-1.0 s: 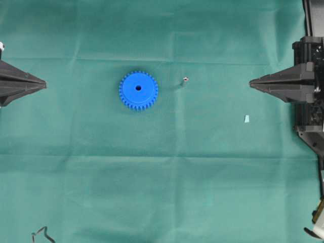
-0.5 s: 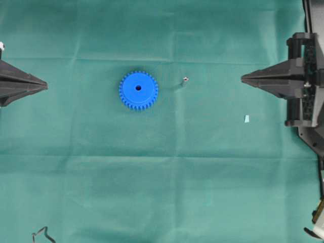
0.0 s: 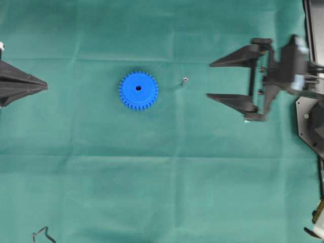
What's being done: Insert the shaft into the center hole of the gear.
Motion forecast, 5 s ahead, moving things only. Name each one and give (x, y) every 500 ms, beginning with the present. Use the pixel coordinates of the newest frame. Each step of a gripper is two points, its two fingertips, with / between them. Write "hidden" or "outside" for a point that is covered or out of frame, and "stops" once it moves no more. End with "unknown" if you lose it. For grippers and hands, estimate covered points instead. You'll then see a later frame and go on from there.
small metal shaft: (185, 82) (185, 82) (185, 82) (186, 80) (185, 77) (176, 74) (164, 76) (151, 79) (139, 82) stops
robot's right gripper: (209, 96)/(213, 62) (185, 90)/(192, 64) (178, 89)/(187, 66) (182, 80)/(184, 75) (182, 80)/(184, 75) (176, 75)/(178, 70) (141, 81)/(143, 75) (132, 83)/(133, 78) (133, 85)/(134, 80) stops

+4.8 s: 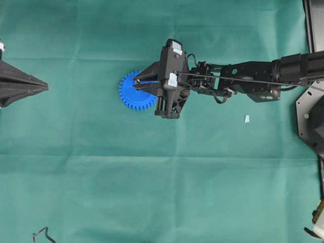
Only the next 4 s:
robot's right gripper: (135, 85)/(136, 80) (136, 87)/(137, 82) (137, 90)/(138, 85) (136, 90)/(138, 85) (133, 99)/(140, 72) (137, 90)/(143, 61) (175, 84)/(181, 51) (225, 84)/(228, 49) (227, 84)/(231, 50)

